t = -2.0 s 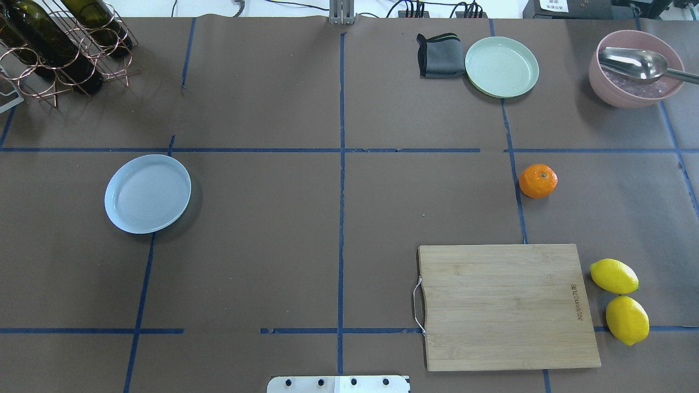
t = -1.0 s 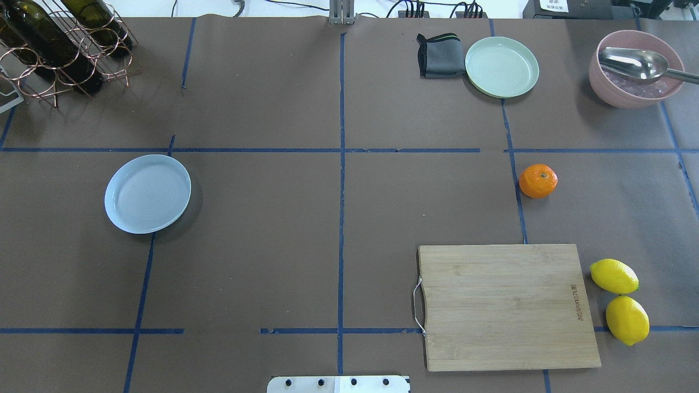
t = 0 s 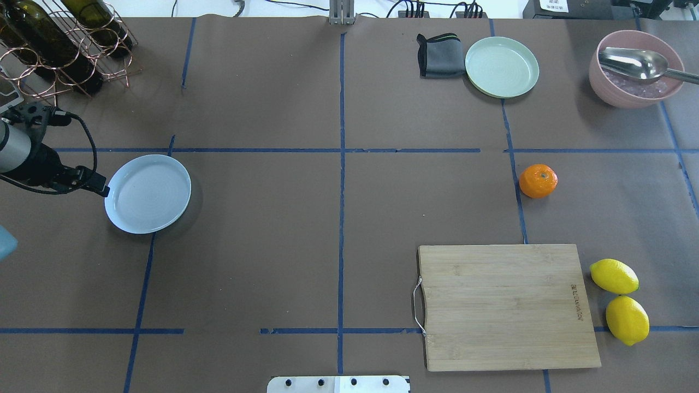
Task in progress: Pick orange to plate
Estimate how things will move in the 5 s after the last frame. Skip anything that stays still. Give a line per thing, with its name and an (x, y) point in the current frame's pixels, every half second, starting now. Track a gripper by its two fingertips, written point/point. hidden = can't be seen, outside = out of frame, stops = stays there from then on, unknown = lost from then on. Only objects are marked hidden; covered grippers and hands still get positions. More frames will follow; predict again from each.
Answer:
light blue plate: (147, 193) (147, 193) (151, 196) (177, 192) (233, 192) (288, 209) (344, 225) stops
robot's left gripper: (69, 189)/(106, 193) (85, 196)/(121, 200) (100, 200)/(121, 203) (135, 193)/(136, 193) (225, 187)/(226, 186) (302, 225)/(303, 225) (305, 231)/(306, 231) (293, 232)/(317, 227) (290, 233)/(316, 228) stops
robot's right gripper: outside outside outside outside outside outside (698, 175)/outside (623, 176)/(661, 171) (576, 184)/(614, 176) (548, 184)/(586, 174) (538, 186)/(575, 176)

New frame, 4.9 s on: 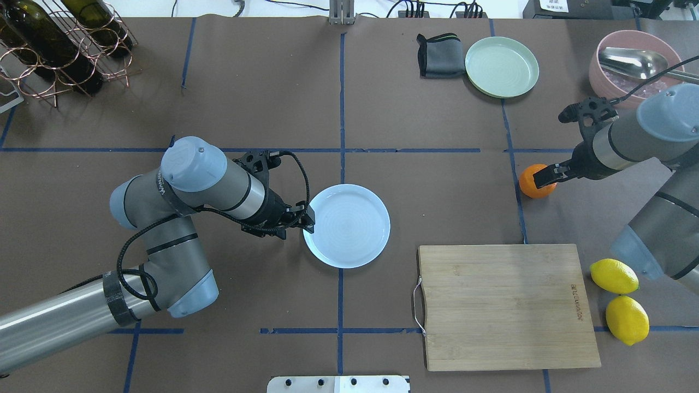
orange: (537, 180) (537, 180) (537, 180) (534, 179) (511, 166) (417, 191) (369, 219) (353, 224) (351, 220) stops
robot's left gripper: (286, 235)/(311, 230) (286, 236)/(311, 230) (285, 236)/(311, 230) (285, 236)/(311, 230) (285, 233)/(312, 227) (264, 227)/(291, 220) (257, 222)/(284, 215) (256, 222)/(283, 215) (255, 222)/(283, 215) (255, 222)/(283, 215) (248, 221)/(275, 215)
robot's right gripper: (540, 185)/(577, 176) (532, 188)/(568, 179) (523, 191)/(559, 182) (524, 191)/(558, 183) (496, 178)/(526, 174) (396, 197)/(427, 201) (345, 230)/(377, 237) (339, 225)/(370, 233) (336, 223)/(367, 230) (331, 218)/(369, 227) (337, 212)/(379, 222)

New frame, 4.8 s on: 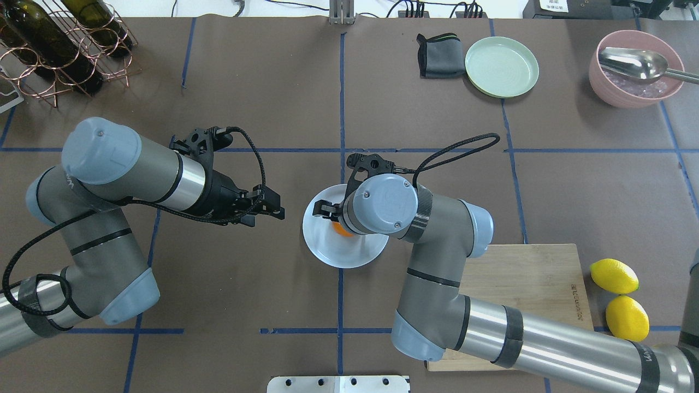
robot's left gripper: (255, 222)/(282, 215) (229, 219)/(256, 214) (137, 196)/(162, 200) (12, 157)/(36, 169) outside outside outside outside outside outside outside
robot's right gripper: (329, 216)/(369, 225) (373, 207)/(416, 218) (513, 203)/(556, 204) (681, 193)/outside outside outside outside outside outside outside outside

